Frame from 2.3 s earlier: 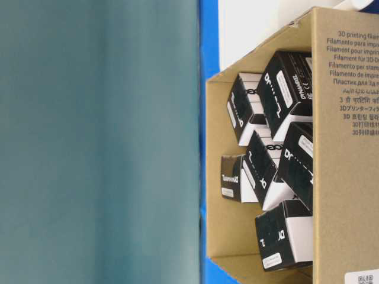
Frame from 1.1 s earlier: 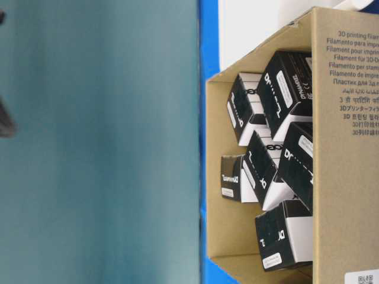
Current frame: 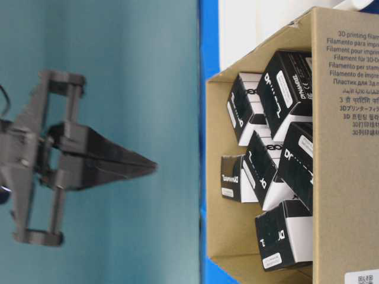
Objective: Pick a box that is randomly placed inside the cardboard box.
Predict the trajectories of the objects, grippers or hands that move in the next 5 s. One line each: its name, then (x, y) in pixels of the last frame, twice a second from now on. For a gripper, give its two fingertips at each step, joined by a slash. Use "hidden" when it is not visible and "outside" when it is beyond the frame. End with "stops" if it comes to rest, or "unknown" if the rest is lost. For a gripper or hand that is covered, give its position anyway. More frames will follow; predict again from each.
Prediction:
small black and white box: (242, 179) (242, 179) (242, 179) (242, 179) (242, 179) (241, 178) (240, 180) (193, 175) (81, 145) (67, 82) (80, 30)
black robot gripper: (157, 164)/(156, 169) (185, 159)/(182, 185) (214, 154)/(208, 201) (242, 147)/(235, 210) (254, 144)/(250, 207) (258, 146)/(256, 204) (254, 154)/(250, 204) (204, 148)/(198, 201) (87, 118)/(83, 175) (71, 56)/(72, 112) (81, 8)/(84, 59)

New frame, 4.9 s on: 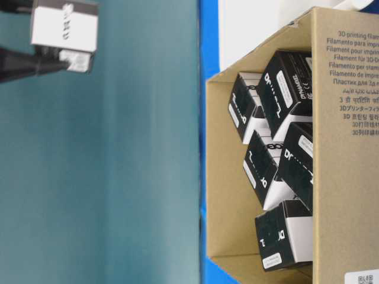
small black and white box: (65, 34) (138, 13) (201, 13) (222, 17) (244, 21) (245, 23) (249, 28) stops
black robot gripper: (66, 10)/(69, 64) (137, 0)/(139, 37) (200, 0)/(204, 40) (221, 3)/(225, 45) (242, 6)/(245, 51) (244, 5)/(247, 52) (247, 2)/(247, 59) (230, 7)/(227, 65) (150, 39)/(134, 92) (106, 80)/(80, 124) (99, 82)/(73, 120)

